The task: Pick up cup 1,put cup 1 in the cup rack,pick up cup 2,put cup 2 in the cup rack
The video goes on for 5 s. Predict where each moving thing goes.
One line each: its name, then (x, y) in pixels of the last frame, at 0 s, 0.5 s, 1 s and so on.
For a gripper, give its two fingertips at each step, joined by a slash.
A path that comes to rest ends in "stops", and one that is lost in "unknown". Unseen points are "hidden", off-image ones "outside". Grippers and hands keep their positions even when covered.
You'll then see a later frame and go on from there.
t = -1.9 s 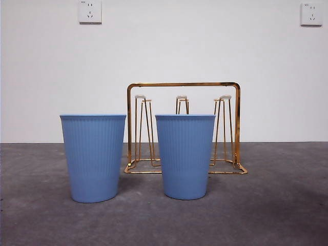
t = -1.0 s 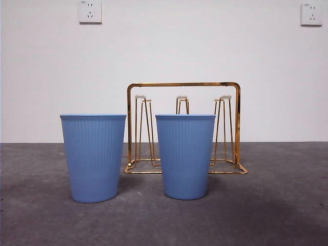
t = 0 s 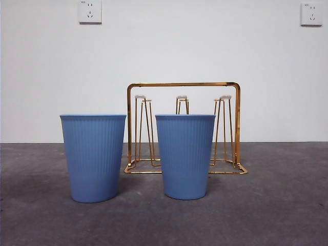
blue ribbed cup: (185, 154) (185, 154) (185, 154) (185, 154) (185, 154) (183, 150) (190, 47) hidden hidden hidden hidden
right gripper: outside outside outside outside (197, 124)/(229, 133) (206, 127)/(214, 130) outside outside outside outside outside

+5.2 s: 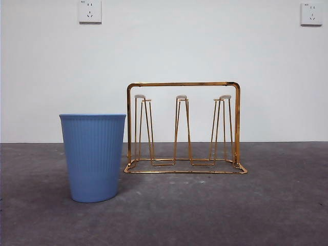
blue ribbed cup: hidden hidden hidden hidden hidden (223, 13) (225, 42) (225, 73) (226, 104) (228, 122) (229, 125)
left gripper: outside outside outside outside outside outside (206, 36)/(243, 27) (207, 68)/(244, 63) (208, 97)/(244, 96) (209, 112)/(246, 113) (209, 119)/(250, 118)

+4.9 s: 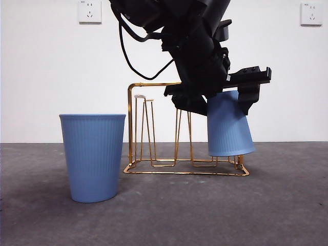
blue ribbed cup: (229, 125) (229, 126) (225, 125) (222, 125) stops
blue ribbed cup: (93, 156) (93, 156) (93, 156) (93, 156) (93, 156) (93, 156) (98, 139) (100, 80) hidden hidden hidden
left gripper: (210, 115)/(247, 115) (206, 129)/(255, 128) (198, 134)/(252, 126) (203, 71)/(263, 30) outside outside outside outside outside outside outside
right gripper: outside outside outside outside outside (95, 122)/(139, 145) (111, 128)/(128, 137) (128, 83)/(132, 85) outside outside outside

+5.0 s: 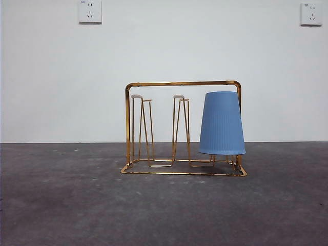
blue ribbed cup: hidden hidden hidden hidden hidden (118, 17) (128, 34) (136, 76) (139, 121) (138, 124) (137, 123)
left gripper: outside outside outside outside outside outside (114, 30)/(148, 25) (122, 67)/(155, 65) (128, 111)/(158, 113) (126, 116)/(157, 116) (107, 155)/(150, 151)

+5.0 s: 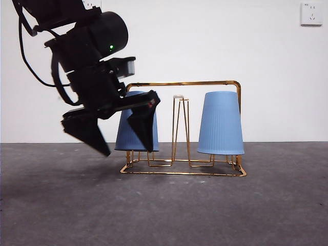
left gripper: (108, 155)/(151, 152) (88, 147)/(134, 138) outside outside outside outside outside outside outside outside outside

